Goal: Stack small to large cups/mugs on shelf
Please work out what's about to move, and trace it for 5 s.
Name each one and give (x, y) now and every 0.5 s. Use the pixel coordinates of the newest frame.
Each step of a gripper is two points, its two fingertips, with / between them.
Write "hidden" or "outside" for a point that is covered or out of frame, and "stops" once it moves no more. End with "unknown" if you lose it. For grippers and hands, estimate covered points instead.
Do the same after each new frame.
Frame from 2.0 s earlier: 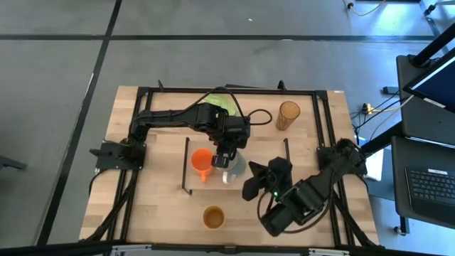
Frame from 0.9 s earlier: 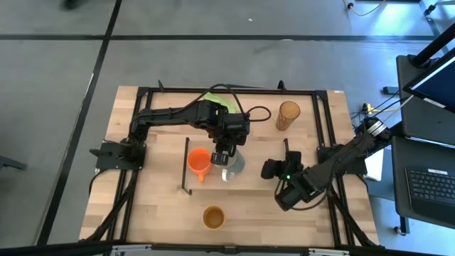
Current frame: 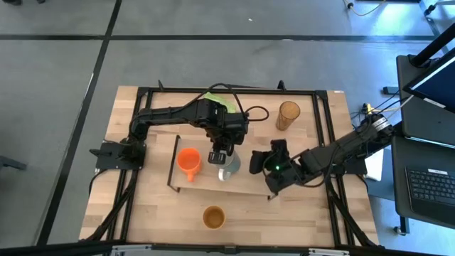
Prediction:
robot's right gripper: (253, 152)/(253, 152) (248, 155)/(248, 155) (247, 159)/(248, 159) (243, 152)/(243, 152) (239, 150)/(239, 150) (238, 149)/(238, 148) (238, 147)/(238, 147) (237, 152)/(237, 152) (239, 154)/(239, 154) (235, 153)/(235, 152) (233, 152)/(233, 152)

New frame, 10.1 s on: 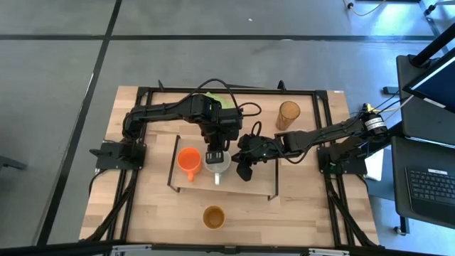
robot's left gripper: (221, 149)/(221, 152) (221, 150)/(221, 153) (221, 150)/(221, 153) (219, 151)/(219, 155) (219, 150)/(219, 153) (217, 148)/(217, 152) (209, 139)/(209, 143) (212, 137)/(212, 142) (231, 161)/(230, 166) (197, 180)/(197, 184) (173, 202)/(174, 206)
robot's right gripper: (230, 160)/(231, 159) (229, 161)/(229, 160) (229, 161)/(229, 161) (229, 162)/(229, 162) (229, 162)/(230, 162) (229, 162)/(230, 162) (228, 161)/(229, 160) (244, 137)/(244, 136) (275, 118)/(276, 118) (286, 137)/(288, 134) (285, 137)/(287, 133)

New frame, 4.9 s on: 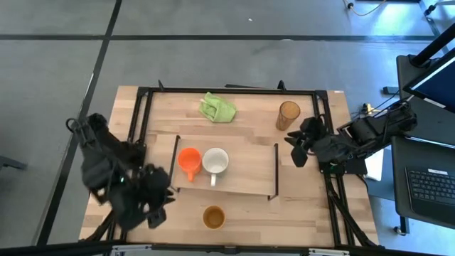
robot's left gripper: (174, 195)/(175, 200) (174, 223)/(175, 228) (153, 199)/(156, 202) (158, 176)/(160, 179) (168, 184)/(171, 187) (171, 190)/(173, 193) (172, 192)/(174, 195) (164, 180)/(165, 181) (173, 185)/(173, 185) (177, 192)/(177, 192) (162, 175)/(163, 177)
robot's right gripper: (284, 139)/(287, 135) (288, 139)/(291, 135) (282, 160)/(285, 156) (268, 181)/(270, 177) stops

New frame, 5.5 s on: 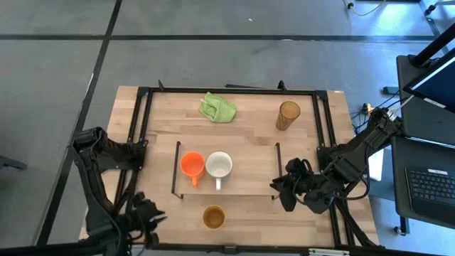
short amber cup: (214, 217) (214, 217) (214, 217) (214, 217) (213, 217) (217, 213) (230, 202) (242, 191) (247, 172) (246, 170) (246, 168)
robot's left gripper: (166, 213)/(167, 217) (173, 231)/(174, 238) (196, 227)/(194, 235) (208, 224)/(205, 231) (211, 228)/(207, 234) (213, 225)/(210, 229) (222, 226)/(222, 226) (241, 204)/(241, 204) (243, 182)/(243, 182) stops
robot's right gripper: (270, 185)/(273, 182) (259, 208)/(260, 204) (258, 211)/(259, 207) (259, 211)/(260, 206) (261, 211)/(263, 206) (263, 211)/(265, 207) (263, 205)/(265, 201) (265, 193)/(267, 188) (263, 188)/(266, 184) (260, 175)/(260, 175) (259, 178)/(260, 176)

